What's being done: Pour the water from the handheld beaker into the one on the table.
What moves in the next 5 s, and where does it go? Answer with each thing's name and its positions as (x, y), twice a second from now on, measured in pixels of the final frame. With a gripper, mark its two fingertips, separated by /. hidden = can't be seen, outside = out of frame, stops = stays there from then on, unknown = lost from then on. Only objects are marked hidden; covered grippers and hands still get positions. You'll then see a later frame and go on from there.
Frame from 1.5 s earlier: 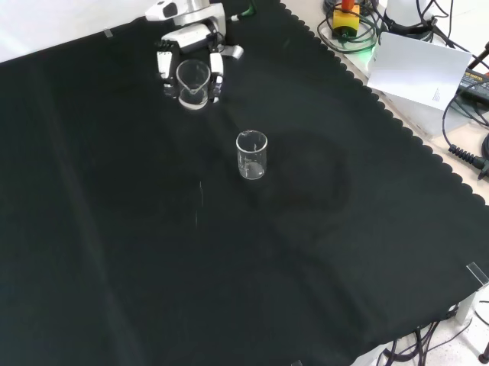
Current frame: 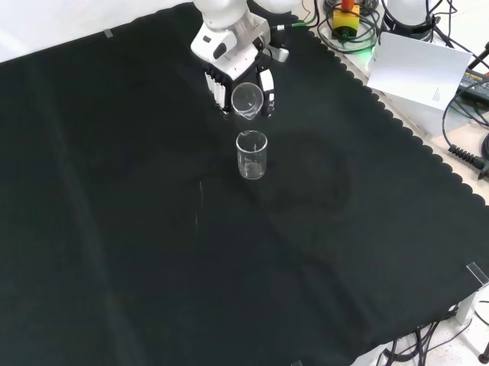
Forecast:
clear glass beaker: (248, 101) (249, 106) (249, 109) (249, 112) (249, 113) (250, 114) stops
robot gripper: (227, 117)/(268, 114) (229, 121)/(270, 116) (229, 125)/(270, 118) (231, 127)/(271, 120) (230, 129)/(271, 120) (231, 130)/(272, 120) stops

